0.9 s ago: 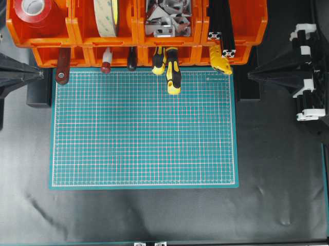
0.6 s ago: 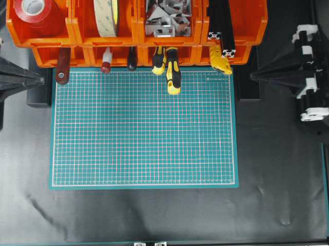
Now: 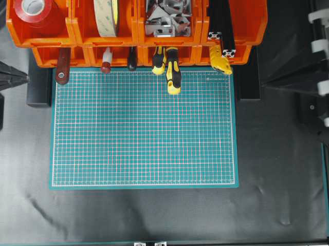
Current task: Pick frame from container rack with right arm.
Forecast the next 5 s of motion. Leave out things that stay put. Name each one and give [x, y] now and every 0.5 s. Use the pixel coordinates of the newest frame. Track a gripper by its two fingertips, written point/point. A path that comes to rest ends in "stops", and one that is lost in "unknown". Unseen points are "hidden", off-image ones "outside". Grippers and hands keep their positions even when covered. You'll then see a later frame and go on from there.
black aluminium extrusion frame: [226, 25] [226, 25] [226, 25] [226, 25] [226, 25] [225, 25] [225, 30] [222, 64] [219, 97] [195, 149] [168, 170]
robot's left gripper: [21, 68]/[21, 72] [20, 69]/[20, 73] [20, 68]/[20, 73] [20, 68]/[20, 72] [21, 69]/[20, 73] [21, 68]/[21, 72] [20, 67]/[20, 71] [19, 67]/[18, 71] [14, 66]/[14, 70] outside outside
robot's right gripper: [267, 86]/[266, 78] [250, 79]/[251, 71] [245, 84]/[247, 77] [228, 93]/[235, 60] [219, 68]/[227, 36] [220, 60]/[228, 30] [221, 54]/[225, 41] [232, 54]/[238, 42] [224, 122]/[229, 113] [206, 205]/[205, 200] [185, 198]/[178, 194]

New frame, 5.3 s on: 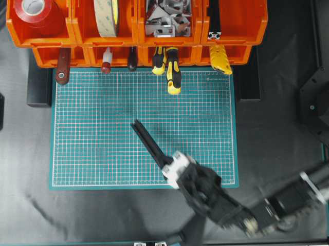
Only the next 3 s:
black aluminium extrusion frame: [152, 146] [146, 134] [143, 129] [145, 131] [146, 134] [139, 144] [136, 146]
robot's right gripper: [164, 166]/[157, 160] [151, 142]/[143, 136] [154, 147]/[146, 141] [158, 151]/[150, 144] [165, 160]/[145, 141] [166, 167]/[153, 141] [185, 179]/[173, 151]

